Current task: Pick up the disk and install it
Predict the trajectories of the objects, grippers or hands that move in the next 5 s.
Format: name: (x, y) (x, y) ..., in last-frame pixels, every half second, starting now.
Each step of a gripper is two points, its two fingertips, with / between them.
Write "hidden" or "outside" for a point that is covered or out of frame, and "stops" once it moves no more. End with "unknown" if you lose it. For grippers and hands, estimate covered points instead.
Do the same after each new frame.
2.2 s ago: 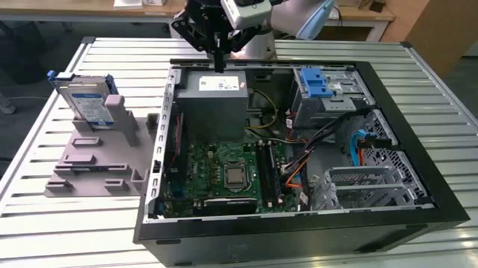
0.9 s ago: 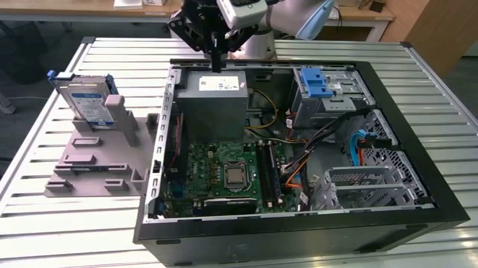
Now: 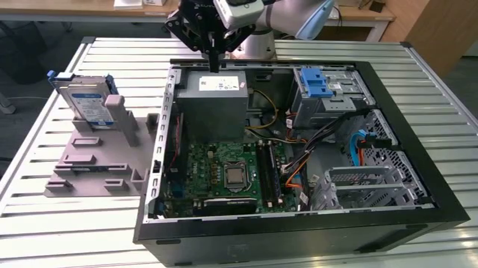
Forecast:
gripper: (216, 71)/(216, 71) (215, 71)/(215, 71) (214, 70)/(214, 70) (212, 70)/(212, 70) (209, 70)/(209, 70) (205, 70)/(205, 70) (204, 70)/(204, 70) (202, 70)/(201, 70) (199, 69)/(198, 69) (196, 68)/(195, 68) (193, 68)/(193, 68)

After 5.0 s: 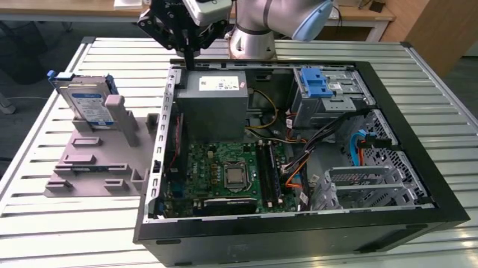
gripper: (193, 68)/(193, 68) (191, 68)/(190, 68) (187, 68)/(187, 69) (184, 68)/(184, 68) (181, 68)/(180, 68) (178, 68)/(178, 68) (176, 68)/(176, 68) (174, 68)/(173, 68) (171, 68)/(171, 68) (169, 68)/(169, 68) (167, 68)/(167, 68)

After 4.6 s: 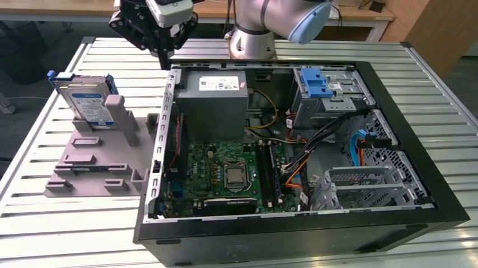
gripper: (169, 68)/(168, 68) (167, 68)/(166, 68) (164, 68)/(164, 68) (162, 68)/(162, 68) (159, 68)/(159, 68) (154, 68)/(154, 68) (154, 68)/(153, 68) (152, 68)/(152, 68) (150, 67)/(150, 67) (148, 66)/(147, 66) (144, 64)/(143, 64)

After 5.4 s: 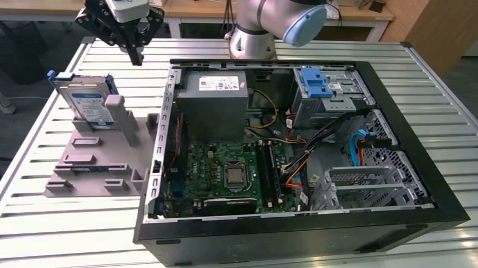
gripper: (141, 64)/(140, 64) (137, 63)/(137, 63) (134, 63)/(134, 63) (131, 63)/(131, 63) (128, 62)/(128, 62) (126, 62)/(125, 62) (123, 62)/(122, 62) (120, 61)/(120, 61) (118, 61)/(117, 61) stops

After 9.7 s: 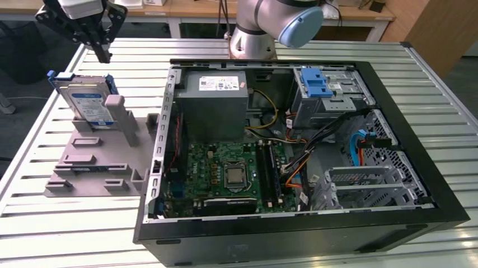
gripper: (108, 61)/(108, 61) (107, 61)/(107, 61) (105, 61)/(105, 61) (102, 61)/(101, 61) (99, 61)/(99, 61) (96, 61)/(96, 61) (94, 61)/(93, 61) (92, 63)/(92, 63) (90, 63)/(90, 63) (87, 63)/(86, 63) (83, 63)/(83, 63)

